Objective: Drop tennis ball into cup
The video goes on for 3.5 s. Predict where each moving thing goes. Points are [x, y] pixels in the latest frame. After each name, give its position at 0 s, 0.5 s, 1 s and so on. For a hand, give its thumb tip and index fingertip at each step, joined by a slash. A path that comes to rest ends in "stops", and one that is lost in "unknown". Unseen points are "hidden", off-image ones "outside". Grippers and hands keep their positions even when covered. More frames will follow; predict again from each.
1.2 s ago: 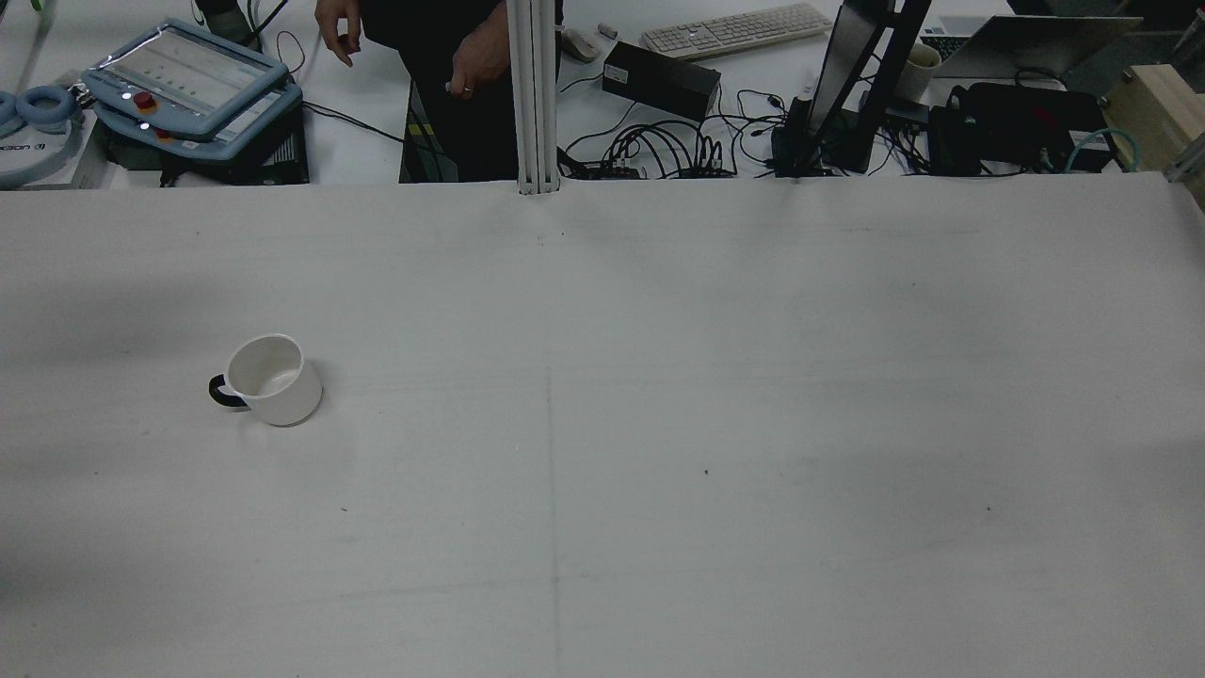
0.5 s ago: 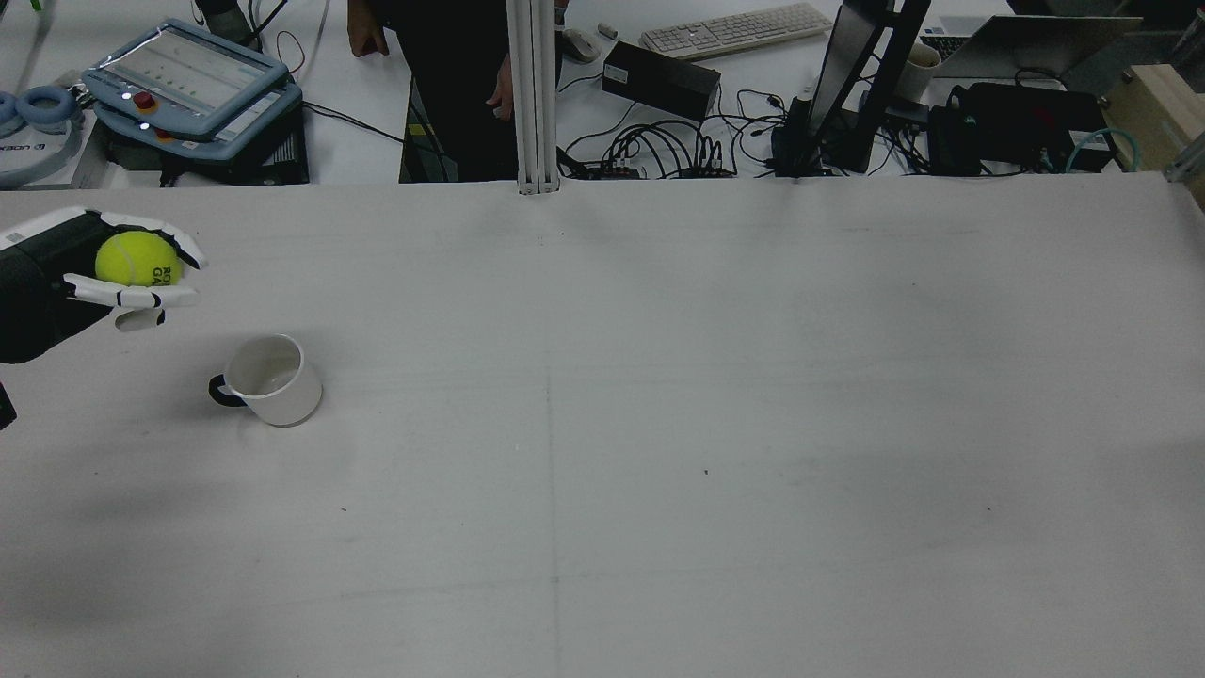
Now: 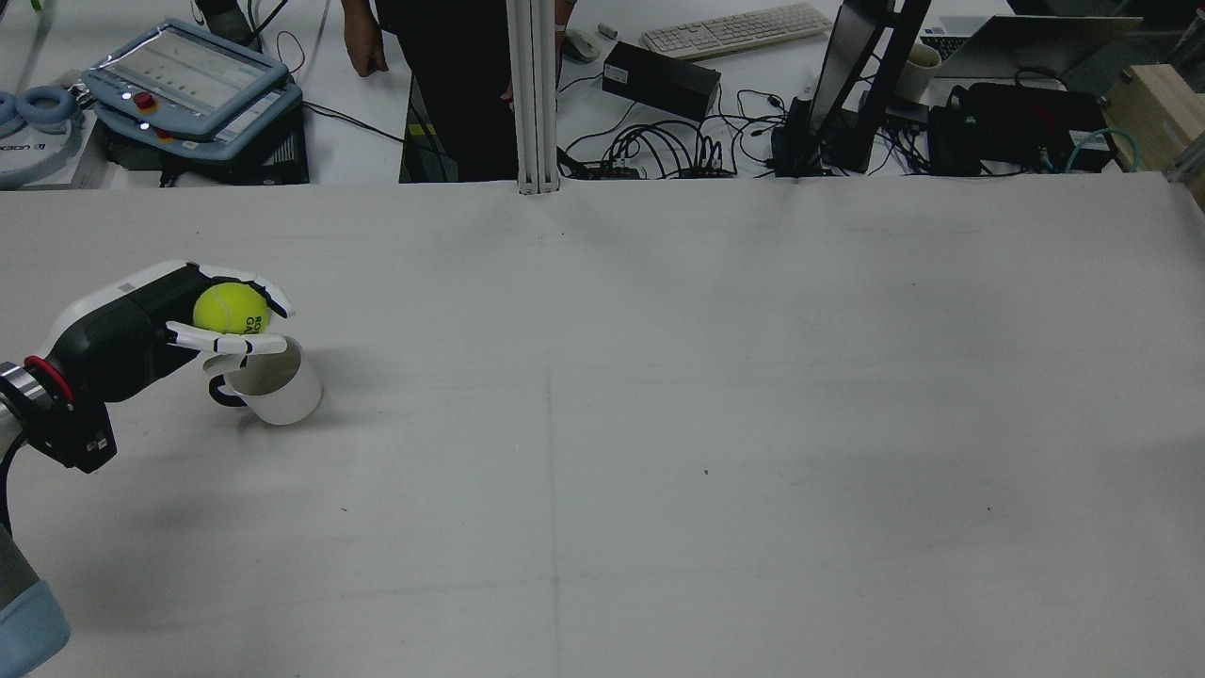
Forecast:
yellow tennis ball: [232, 315] [208, 284] [190, 261] [179, 248] [176, 244] [212, 292] [268, 377] [271, 380]
robot hand: [284, 345]/[292, 315] [261, 312]/[269, 282] [244, 288]/[251, 257] [236, 276]/[244, 244] [234, 274]/[247, 238] [246, 289]/[263, 223] [248, 292]/[257, 176] [248, 290]/[260, 173]

